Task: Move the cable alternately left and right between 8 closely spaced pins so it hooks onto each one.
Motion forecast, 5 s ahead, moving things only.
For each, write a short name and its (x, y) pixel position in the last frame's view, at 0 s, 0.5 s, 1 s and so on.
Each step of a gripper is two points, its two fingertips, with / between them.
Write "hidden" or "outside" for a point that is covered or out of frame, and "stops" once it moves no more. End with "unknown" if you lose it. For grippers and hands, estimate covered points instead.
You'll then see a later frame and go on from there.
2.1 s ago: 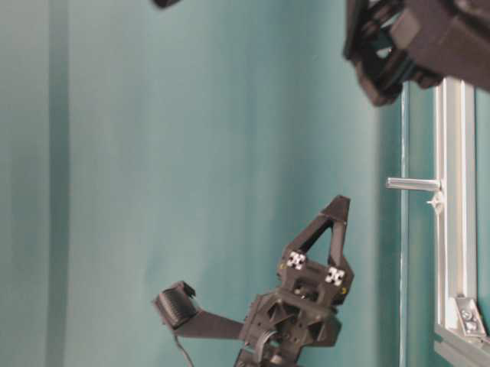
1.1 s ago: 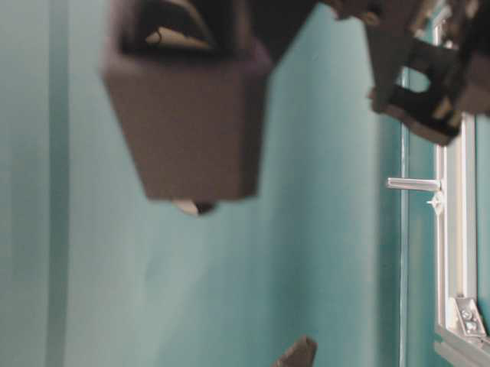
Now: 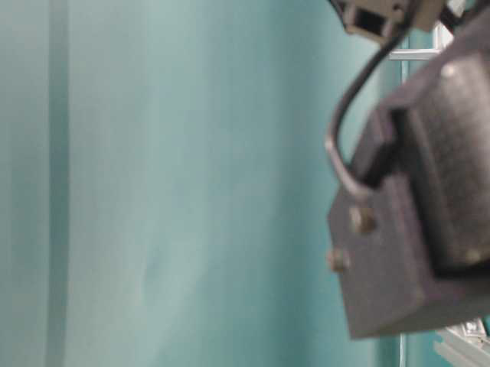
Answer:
robot's right gripper: outside outside outside outside outside outside outside outside outside (469, 13)/outside (482, 85)/(484, 64)

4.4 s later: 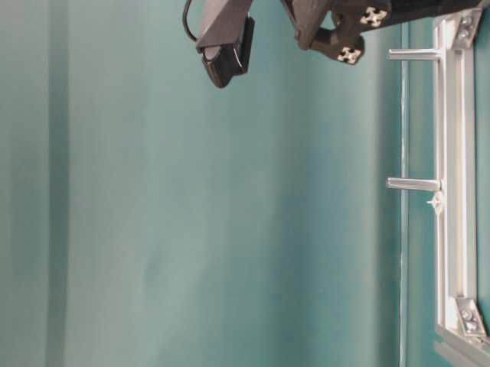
white cloth: hidden (484, 27) (484, 77) hidden hidden hidden hidden hidden hidden hidden hidden
robot's right gripper: (469, 12)/outside (483, 74)/(484, 52) outside outside outside outside outside outside outside outside outside

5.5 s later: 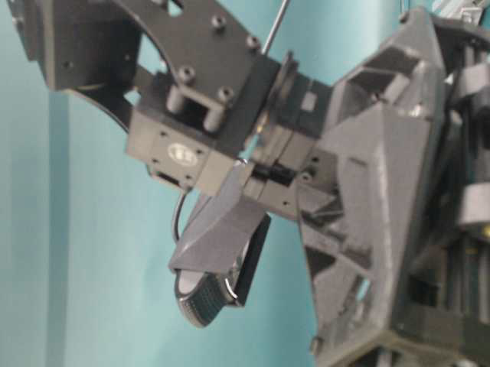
white cloth: hidden hidden hidden hidden hidden (483, 242) (478, 305) hidden hidden hidden hidden
robot's right gripper: outside outside outside outside outside (476, 275)/(477, 249) (458, 342)/(460, 316) outside outside outside outside

